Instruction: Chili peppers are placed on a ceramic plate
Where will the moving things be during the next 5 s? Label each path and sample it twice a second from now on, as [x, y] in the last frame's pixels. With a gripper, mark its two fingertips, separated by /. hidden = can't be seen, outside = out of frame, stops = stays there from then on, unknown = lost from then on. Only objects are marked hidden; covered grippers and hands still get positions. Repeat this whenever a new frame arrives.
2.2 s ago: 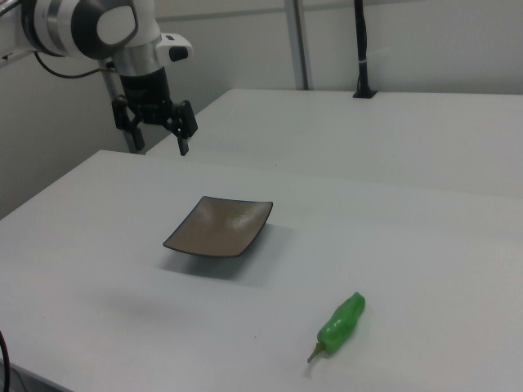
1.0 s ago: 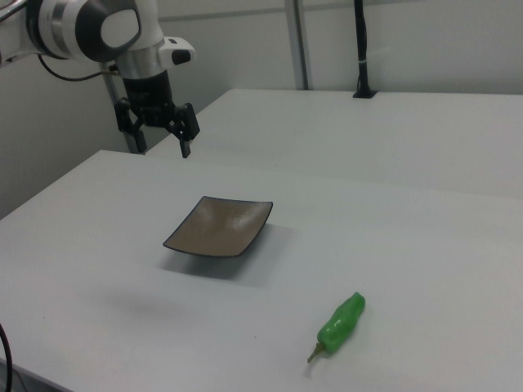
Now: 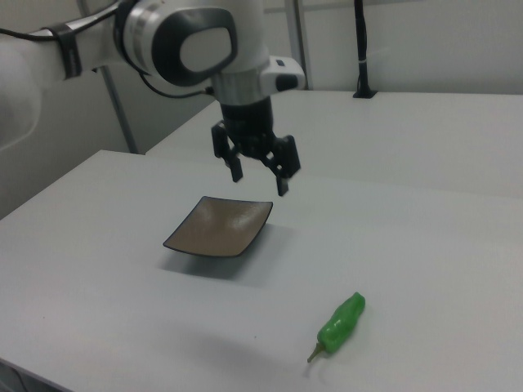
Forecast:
green chili pepper: [340, 326] [340, 326] [340, 326] [340, 326] [340, 326] [340, 326] [339, 326] [337, 325] [329, 312] [298, 258] [269, 225]
gripper: [281, 192]/[240, 180] [323, 233]/[278, 219] [358, 282]/[311, 267] [366, 310]/[321, 296] [363, 321]/[320, 309] [363, 329]/[321, 317] [358, 333]/[322, 324] [351, 334]/[331, 329] [345, 329]/[325, 324] [316, 275]/[296, 271] [282, 220]/[261, 218]

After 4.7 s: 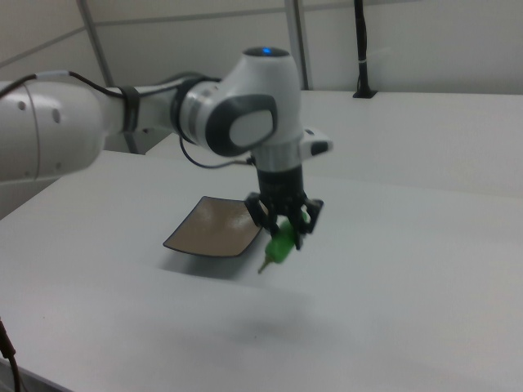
green chili pepper: [286, 237] [258, 217] [231, 197] [221, 199] [220, 212] [221, 221] [223, 223] stops
gripper: [301, 250]/[280, 247] [268, 211]/[249, 210] [239, 199]/[221, 197] [230, 204]/[213, 202] [230, 217]/[214, 215] [232, 226]/[217, 223] [232, 228]/[216, 225] [238, 227]/[207, 221] [238, 219]/[205, 214] [216, 191]/[180, 186] [186, 168]/[146, 165]

